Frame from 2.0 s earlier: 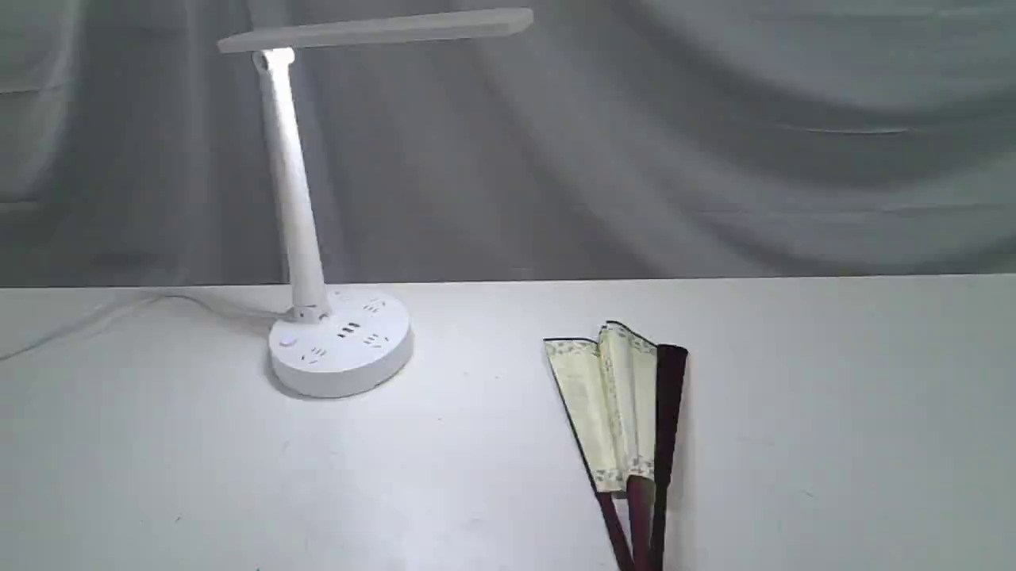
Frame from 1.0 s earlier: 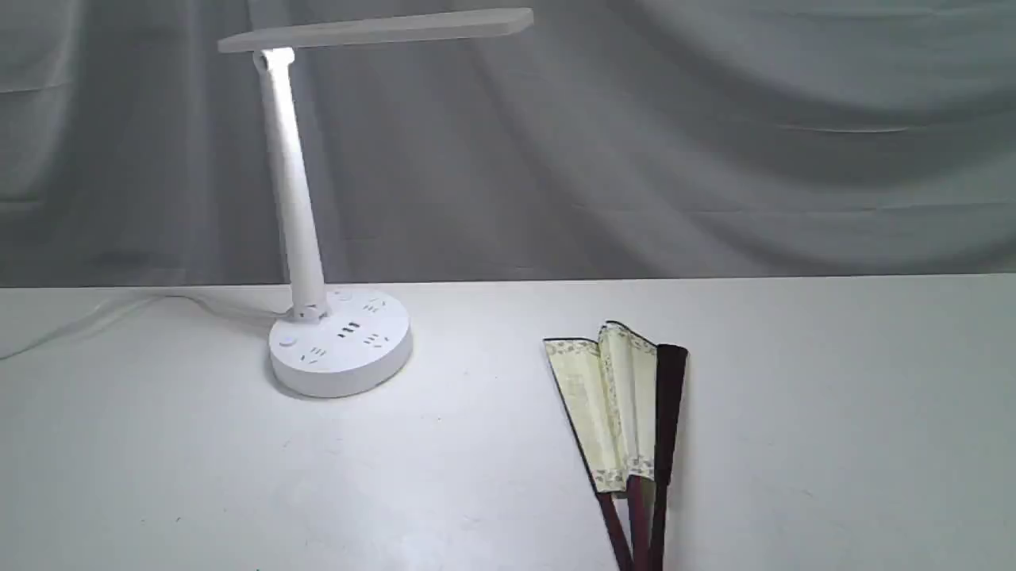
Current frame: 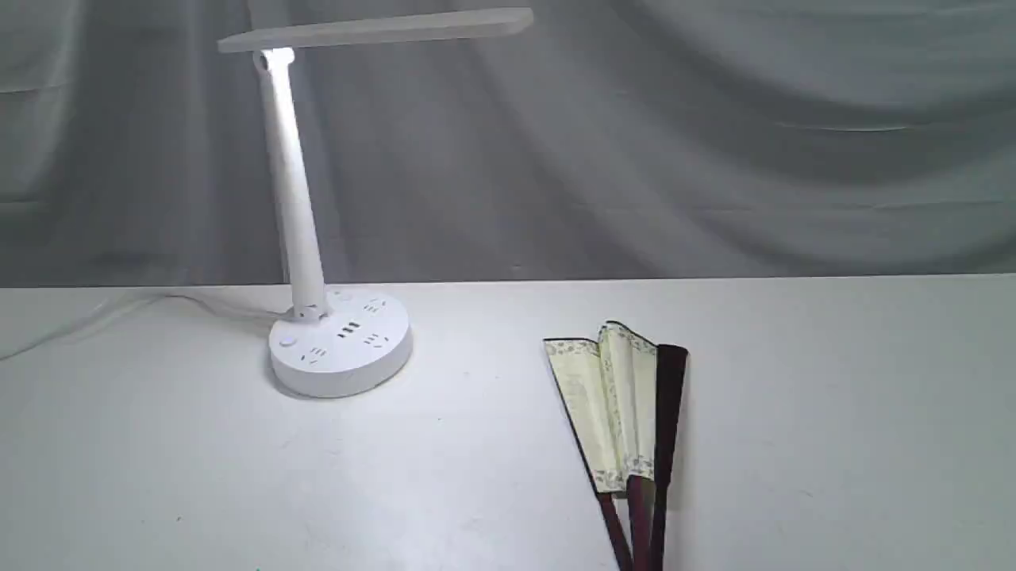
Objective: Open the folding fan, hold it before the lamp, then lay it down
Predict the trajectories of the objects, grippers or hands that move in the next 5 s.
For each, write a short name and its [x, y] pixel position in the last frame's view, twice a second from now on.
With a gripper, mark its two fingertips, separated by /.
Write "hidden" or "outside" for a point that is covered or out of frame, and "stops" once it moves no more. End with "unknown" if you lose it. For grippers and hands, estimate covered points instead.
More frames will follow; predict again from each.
robot's left gripper: outside outside outside [24, 486]/[25, 486] [144, 564]/[144, 564] outside [349, 529]/[361, 531] [367, 528]/[391, 531] [375, 513]/[400, 514] [376, 508]/[400, 509] [376, 501]/[400, 502]
robot's right gripper: outside outside outside [936, 448]/[989, 458] [818, 473]/[861, 487] [719, 477]/[754, 497] [675, 492]/[703, 518] [655, 467]/[691, 502] [655, 440]/[689, 474] [640, 459]/[670, 497] [615, 460]/[646, 496]

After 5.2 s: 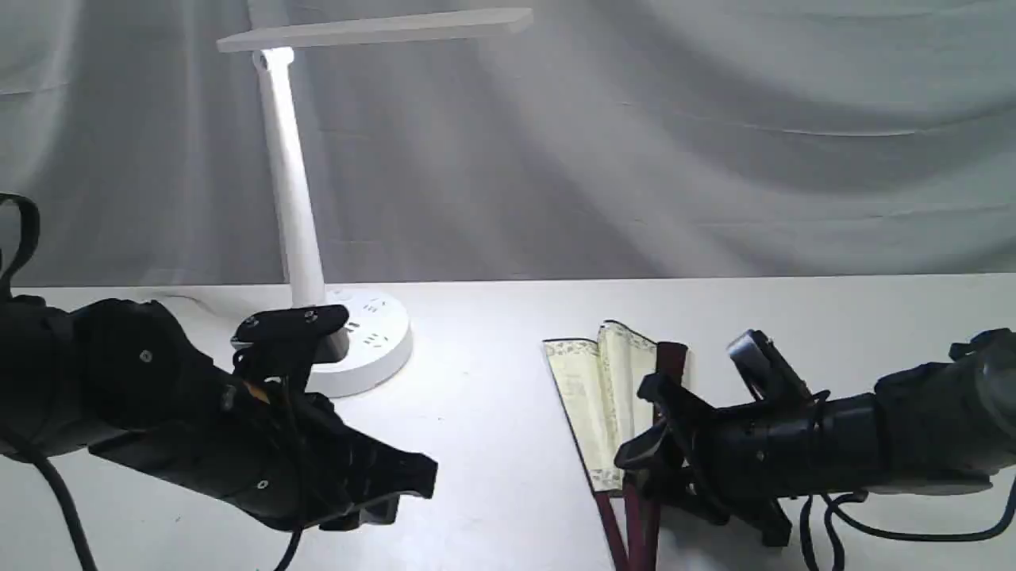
cream folding fan with dark red ribs: [624, 433] [622, 430] [607, 421] [586, 408] [559, 383] [544, 333] [544, 327] [578, 330] [573, 343] [571, 349] [571, 354]
robot's left gripper: [376, 504]/[400, 505] [376, 506]/[400, 507] [376, 506]/[400, 507] [374, 501]/[398, 503] [375, 487]/[398, 490] [364, 368]/[386, 372] [427, 379]/[440, 383] [410, 364]/[430, 348] [466, 355]/[467, 306] [510, 342]/[505, 295] [525, 350]/[522, 307]
robot's right gripper: [614, 460]/[642, 492] [619, 456]/[642, 485] [625, 464]/[635, 476] [600, 460]/[604, 465] [580, 423]/[584, 428] [573, 372]/[576, 377] [579, 364]/[581, 370] [609, 366]/[611, 371] [608, 380]/[610, 385] [608, 394]/[610, 399] [608, 395]/[610, 400]

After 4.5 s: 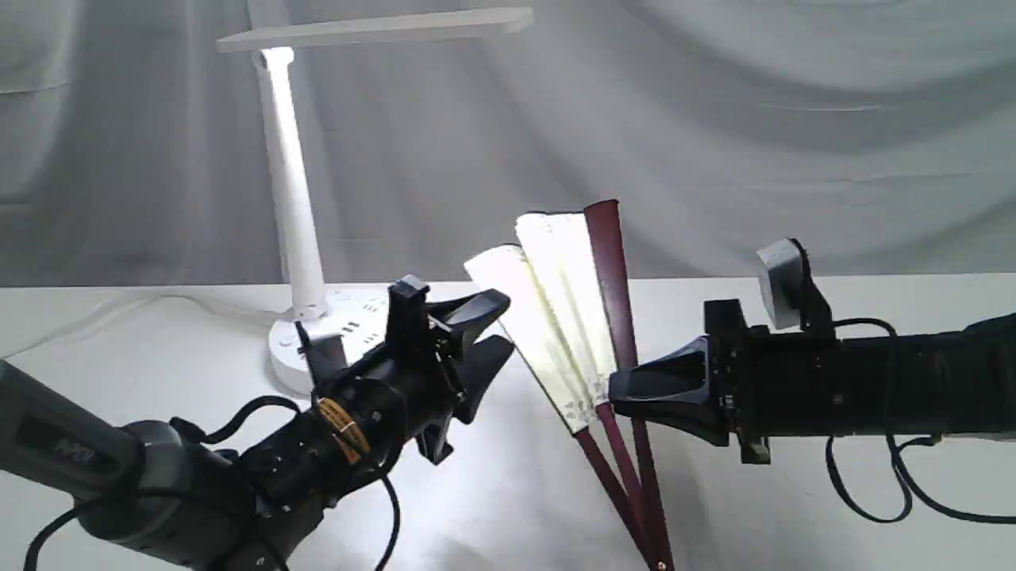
cream folding fan with dark red ribs: [571, 349] [571, 354] [568, 358] [553, 360] [559, 374] [568, 387] [566, 385] [570, 383] [606, 366] [686, 341] [735, 327]
robot's left gripper: [510, 342]/[505, 295] [525, 350]/[522, 307] [518, 344]/[513, 300] [520, 336]/[519, 316] [522, 329]/[522, 327] [537, 341]/[537, 339] [533, 337]/[532, 335] [532, 342]/[531, 340] [538, 331]/[537, 329] [593, 284]/[593, 282] [607, 280]/[607, 278]
robot's right gripper: [608, 394]/[610, 399] [608, 395]/[610, 400] [608, 398]/[610, 403] [588, 406]/[590, 411] [583, 391]/[594, 417] [584, 324]/[597, 367] [583, 310]/[591, 351] [586, 329]/[588, 337] [656, 307]/[656, 315] [749, 293]/[749, 301] [858, 315]/[857, 323]

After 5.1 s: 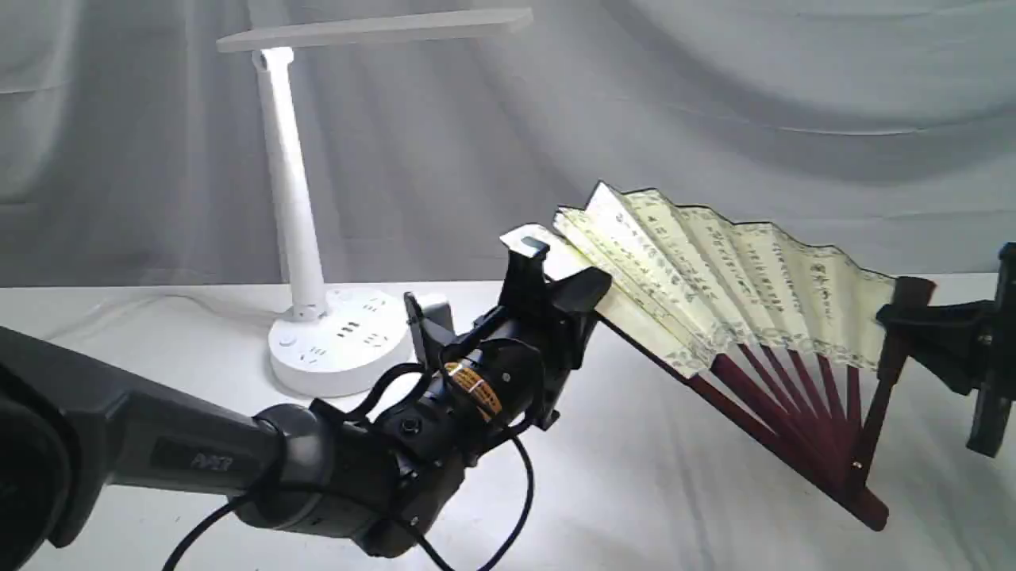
cream folding fan with dark red ribs: [743, 325] [756, 322] [769, 319] [769, 324] [758, 336] [750, 341] [749, 342] [761, 339] [772, 332] [742, 300] [700, 297]
robot's left gripper: [607, 278]/[607, 276] [597, 266]/[597, 264] [587, 265]/[587, 263] [553, 291]/[553, 288] [539, 322]/[539, 320] [531, 339]/[531, 337] [529, 336]/[528, 334] [543, 335]/[542, 332] [548, 330]/[548, 327] [515, 305]/[515, 302] [463, 306]/[463, 304]
robot's right gripper: [889, 320]/[888, 329] [1011, 330]/[1009, 339] outside outside outside outside outside outside outside outside [980, 294]/[980, 304]

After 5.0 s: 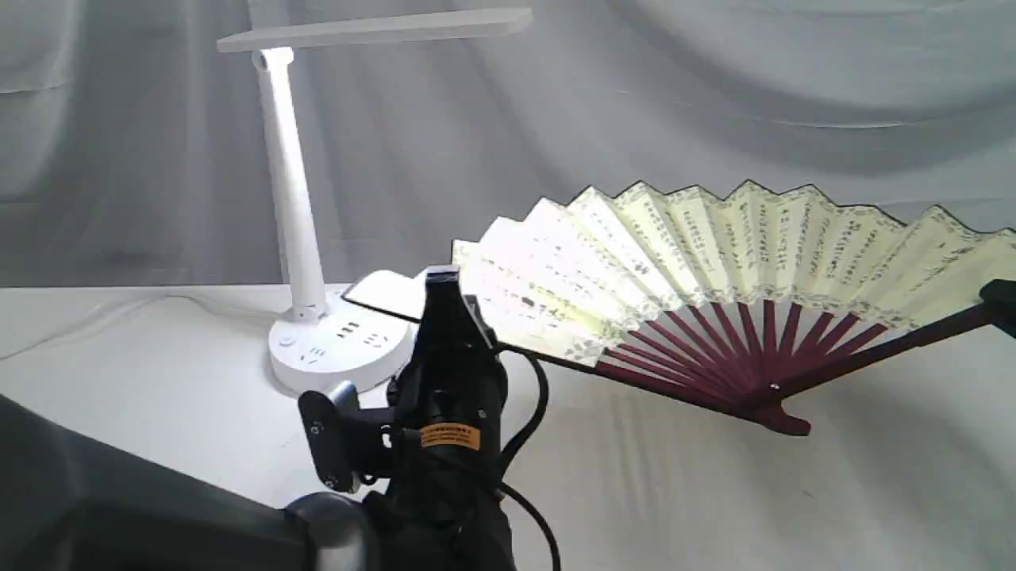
cream folding fan with dark red ribs: [700, 297] [629, 298] [574, 271] [520, 245] [467, 215] [417, 183] [400, 171] stops
robot's left gripper: [463, 306]/[463, 304] [388, 309]/[387, 306] [338, 299]/[337, 296] [275, 266]/[274, 263] [189, 205]/[188, 202] [117, 168]/[116, 164] [112, 177]/[111, 173] stops
robot's right gripper: [980, 294]/[980, 304] [921, 294]/[921, 305] [880, 297]/[880, 309] [843, 254]/[844, 267] [771, 189]/[773, 203] [737, 159]/[738, 174] stops

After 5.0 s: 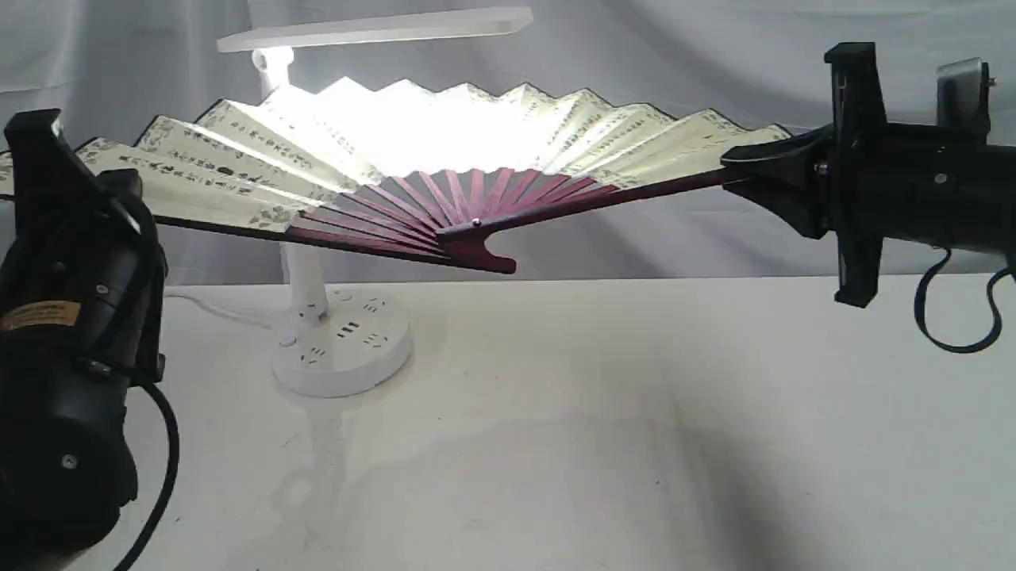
cream folding fan with dark red ribs: [402, 173] [416, 206] [521, 298] [635, 319] [683, 376] [686, 403] [686, 411] [690, 431] [691, 439] stops
robot's left gripper: [115, 179]/[113, 176] [156, 222]/[155, 219] [282, 323]/[282, 320] [402, 321]/[402, 319] [466, 360]/[466, 358] [470, 398]/[470, 387] [470, 406]/[470, 363] [470, 452]/[494, 375] [464, 468]/[493, 399] [446, 503]/[497, 440] [409, 492]/[465, 455]
robot's right gripper: [733, 160]/[735, 175] [738, 171]/[740, 186] [833, 275]/[836, 288] [934, 314]/[936, 328] [951, 388]/[954, 401] [944, 437]/[948, 449] [935, 431]/[958, 486] [924, 445]/[961, 516] [974, 444]/outside [944, 462]/[998, 525] [853, 471]/[908, 511]

